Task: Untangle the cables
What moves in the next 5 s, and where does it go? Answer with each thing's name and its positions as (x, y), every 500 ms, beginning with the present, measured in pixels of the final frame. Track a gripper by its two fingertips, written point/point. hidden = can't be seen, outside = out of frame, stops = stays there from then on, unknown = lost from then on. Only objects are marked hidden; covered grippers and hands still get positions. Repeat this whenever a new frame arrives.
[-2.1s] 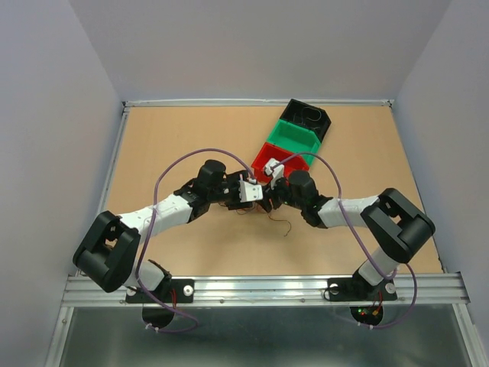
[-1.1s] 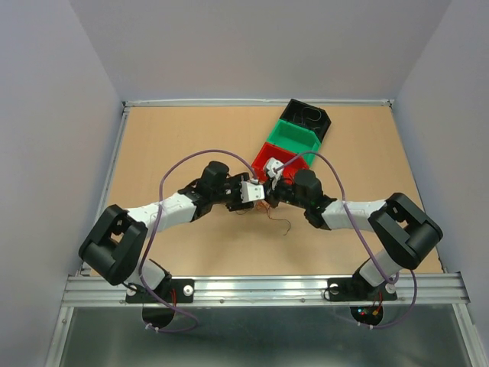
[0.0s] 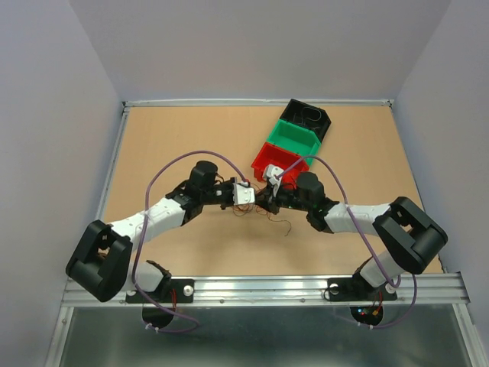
black cable: (241, 200) (238, 192) (239, 142) (230, 155) (223, 156) (237, 150) (270, 114) (284, 141) (287, 142) hidden hidden
robot's left gripper: (248, 195)/(248, 195) (253, 176)/(253, 176) (218, 110)/(218, 110) (210, 135)/(210, 135) (203, 146)/(203, 146) (228, 124)/(228, 124) (263, 96)/(263, 96) (278, 119)/(278, 119) (276, 139)/(276, 139) (275, 157)/(275, 157) (276, 168)/(278, 171)
robot's right gripper: (248, 201)/(249, 200) (245, 204)/(250, 191) (245, 202)/(247, 196) (247, 203)/(253, 188) (244, 204)/(253, 184) (261, 177)/(277, 164) (304, 168)/(327, 169) (316, 170)/(339, 174) (322, 170)/(345, 175) (319, 172)/(342, 177) (317, 173)/(340, 178)

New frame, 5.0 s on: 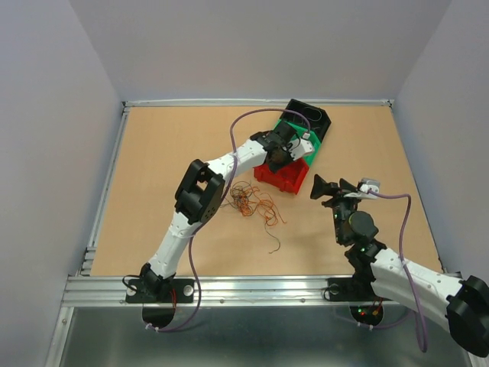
grey cable: (238, 194) (238, 194) (238, 194) (238, 194) (238, 194) (235, 189) (231, 184) (228, 186) (230, 187) (225, 180) (212, 161)
orange cable: (267, 209) (267, 209) (267, 209) (267, 209) (267, 209) (266, 210) (265, 211) (259, 214) (258, 218) (260, 217) (264, 211)
tangle of orange and dark cables: (247, 201) (247, 201) (247, 201) (247, 201) (247, 201) (244, 201) (240, 202) (232, 208) (233, 207) (231, 206) (228, 205)
robot's left gripper: (277, 168)/(278, 170) (272, 157)/(278, 169) (263, 157)/(270, 170) (242, 169)/(250, 186) (238, 176)/(244, 190) (237, 184)/(237, 184) (229, 167)/(229, 167) (227, 166)/(227, 166) (229, 172)/(229, 172) (228, 171)/(228, 171) (188, 146)/(188, 146)
robot's right gripper: (317, 173)/(340, 178) (319, 171)/(342, 176) (297, 182)/(319, 180) (277, 190)/(294, 183) (275, 190)/(291, 182) (277, 187)/(293, 179) (270, 191)/(284, 181) (257, 202)/(267, 186) (244, 198)/(254, 182) (250, 187)/(250, 187) (298, 177)/(298, 177)

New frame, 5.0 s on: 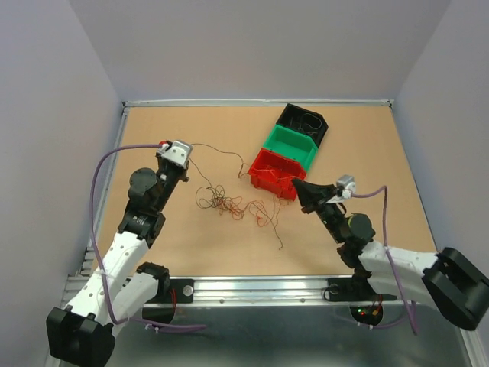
grey cable: (212, 161) (200, 160) (189, 157) (187, 138) (185, 146) (208, 157) (221, 157) (229, 158) (237, 158) (238, 154) (236, 159)
orange cable: (264, 211) (275, 206) (273, 198) (261, 206) (255, 222) stops
robot's left gripper: (189, 146)/(189, 146) (178, 143)/(178, 143) (165, 142)/(165, 142) (169, 102)/(169, 102) (179, 101)/(179, 101) (204, 122)/(204, 122) (218, 125)/(218, 125) (217, 116)/(217, 116) (233, 137)/(233, 137) (231, 147)/(231, 147) (224, 154)/(224, 154)
robot's right gripper: (293, 178)/(293, 178) (323, 177)/(323, 177) (325, 154)/(325, 154) (269, 179)/(275, 173) (238, 191)/(245, 169) (232, 192)/(235, 163) (211, 177)/(213, 162) (223, 168)/(223, 168) (233, 142)/(233, 142) (234, 121)/(234, 121) (241, 137)/(241, 137)

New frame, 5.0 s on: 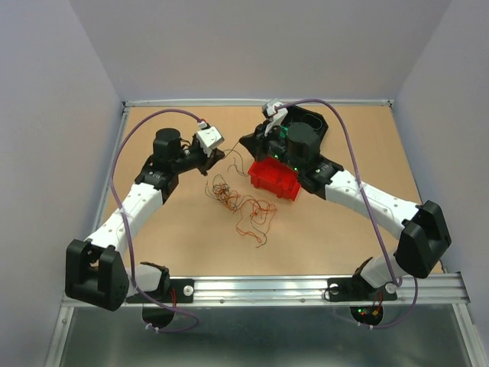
grey cable: (236, 159) (238, 167) (238, 171) (262, 137) (293, 102) (301, 100) (307, 118) (307, 125) (309, 122) stops
robot's left gripper: (224, 154)/(224, 154) (230, 159)/(230, 159) (230, 160)/(230, 161) (209, 147)/(226, 164) (202, 140)/(221, 156) (204, 141)/(222, 157) (205, 142)/(223, 158) (207, 144)/(224, 160) stops
robot's right gripper: (241, 137)/(241, 137) (233, 154)/(235, 151) (233, 164)/(233, 164) (255, 139)/(255, 139) (302, 78)/(302, 78) (303, 86)/(303, 86) (309, 100)/(309, 100) (294, 117)/(294, 117) (295, 124)/(295, 124) (297, 121)/(301, 120) (295, 112)/(303, 110)

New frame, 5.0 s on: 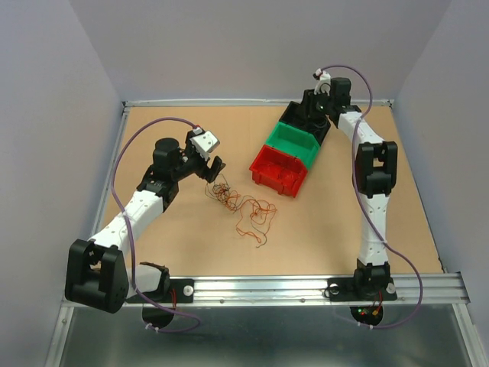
robot's right gripper: (295, 112)/(303, 110) (288, 104)/(296, 104) (289, 98)/(298, 101) (320, 111)/(333, 120) (323, 130)/(330, 136) (324, 129)/(332, 135) (326, 129)/(333, 135) (325, 130)/(335, 135) (327, 130)/(327, 130) (320, 117)/(320, 117) (311, 127)/(313, 129)

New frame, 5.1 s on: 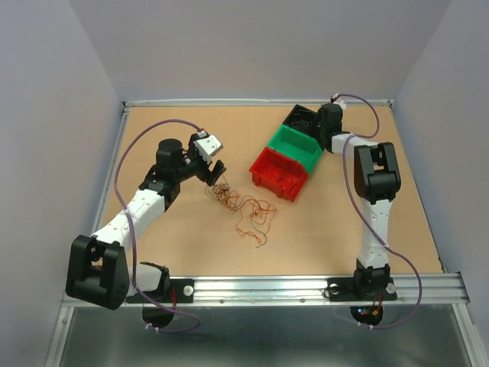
orange cable: (255, 222) (255, 222) (255, 222) (255, 222) (255, 222) (254, 221) (251, 218) (249, 219) (248, 219) (256, 168) (267, 122)
tangle of orange and dark cables: (233, 200) (233, 200) (233, 200) (236, 201) (237, 202) (235, 199) (231, 193) (230, 193) (230, 193) (232, 191) (232, 187)
robot's left gripper: (211, 151)/(226, 168) (210, 153)/(225, 171) (230, 171)/(240, 193) (239, 185)/(244, 201) (240, 189)/(245, 203) (242, 199)/(242, 199) (228, 170)/(228, 170) (228, 170)/(229, 172) (226, 169)/(230, 176) (217, 159)/(229, 177) (218, 161)/(231, 185)
robot's right gripper: (310, 126)/(315, 128) (312, 112)/(327, 118) (293, 171)/(309, 170) (298, 176)/(314, 175) (298, 176)/(314, 174) (290, 187)/(302, 182) (261, 218)/(271, 207) (255, 217)/(265, 207) (254, 212)/(254, 212) (255, 162)/(255, 162) (261, 87)/(261, 87)

